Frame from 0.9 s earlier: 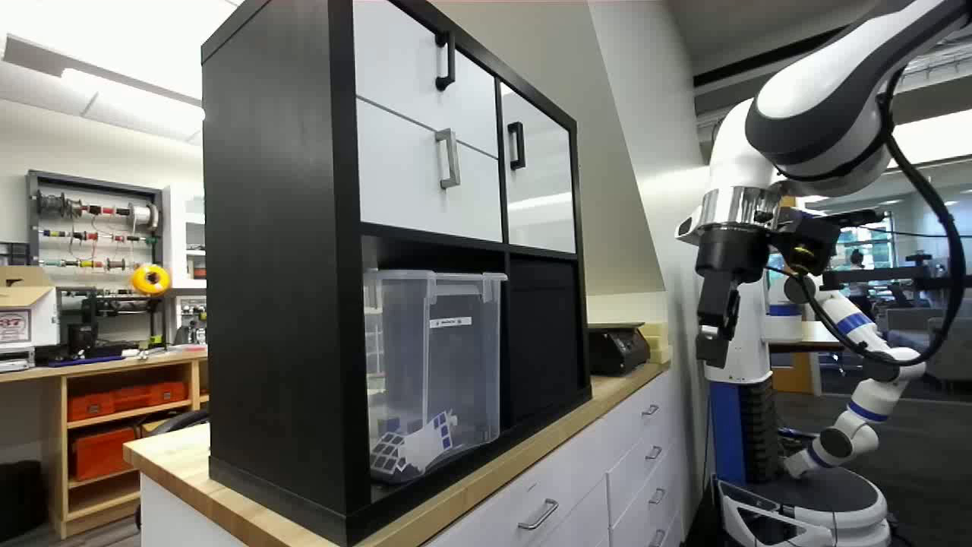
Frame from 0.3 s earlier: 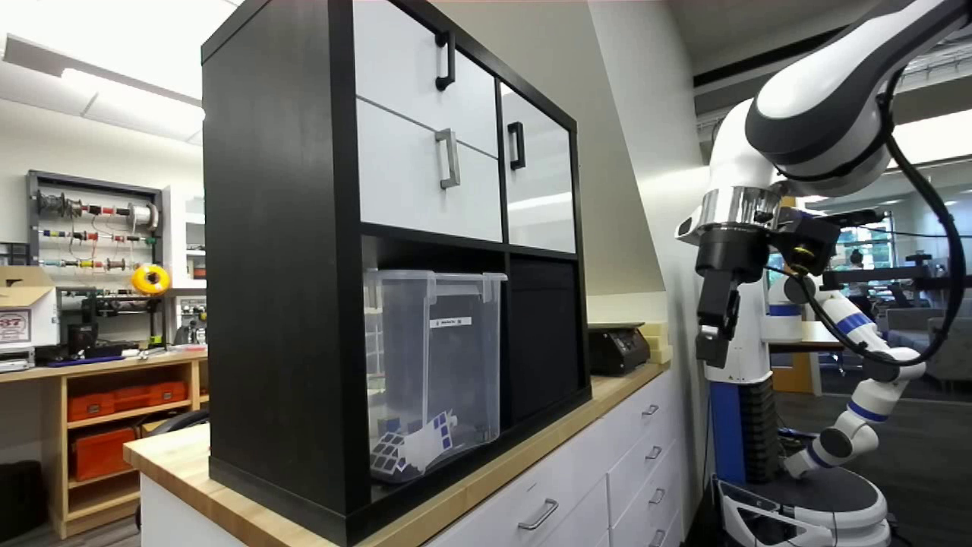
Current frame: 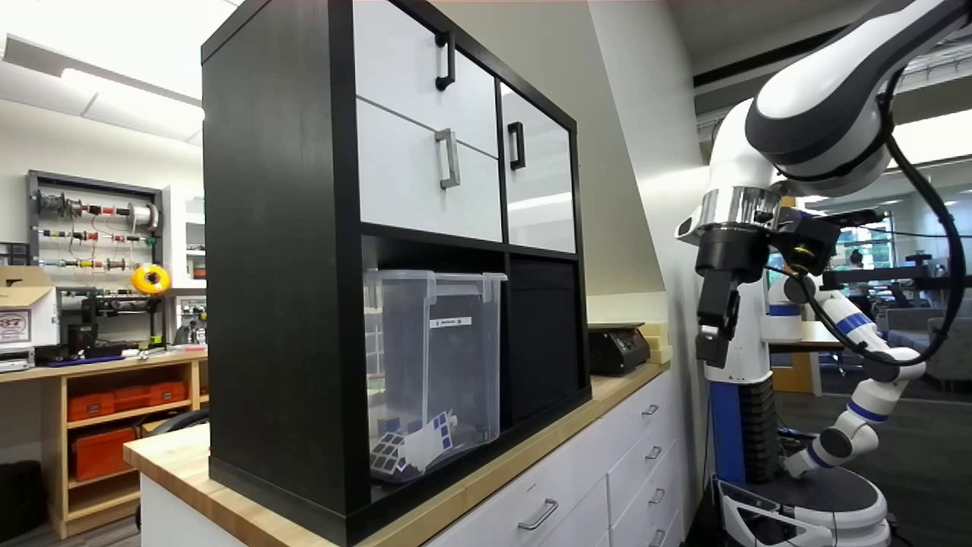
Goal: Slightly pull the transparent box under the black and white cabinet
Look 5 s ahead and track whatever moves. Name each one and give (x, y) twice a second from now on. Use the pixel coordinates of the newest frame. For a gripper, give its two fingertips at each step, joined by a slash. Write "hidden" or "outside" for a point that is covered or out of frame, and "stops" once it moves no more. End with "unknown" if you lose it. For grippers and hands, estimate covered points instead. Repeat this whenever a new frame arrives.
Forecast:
gripper: (715, 367)/(707, 362) (703, 362)/(707, 364) (664, 321)/(684, 331) (629, 289)/(656, 301) (627, 287)/(654, 299) (623, 286)/(651, 298) (591, 261)/(624, 280) (557, 258)/(589, 285) (519, 252)/(547, 283) (482, 246)/(507, 283) (452, 254)/(474, 294)

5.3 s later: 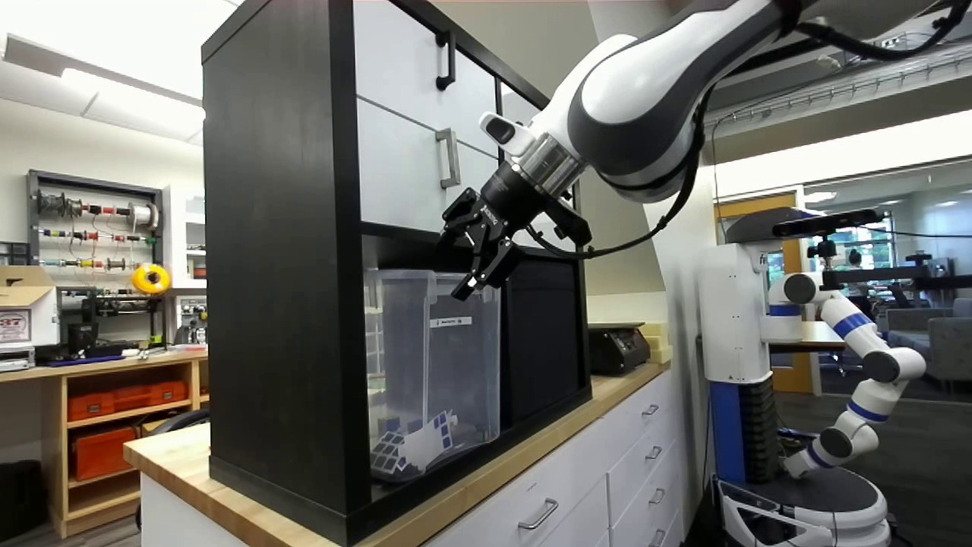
transparent plastic box: (413, 372) (413, 372) (413, 372) (415, 373) (417, 374) (435, 375) (450, 377) stops
gripper: (435, 256)/(456, 297) (410, 257)/(428, 298) (406, 273)/(419, 303) (411, 283)/(417, 296) (414, 282)/(420, 294) (444, 276)/(452, 289) (487, 274)/(497, 286) (513, 244)/(543, 275) (563, 249)/(611, 271) (603, 242)/(639, 248) (627, 253)/(645, 255)

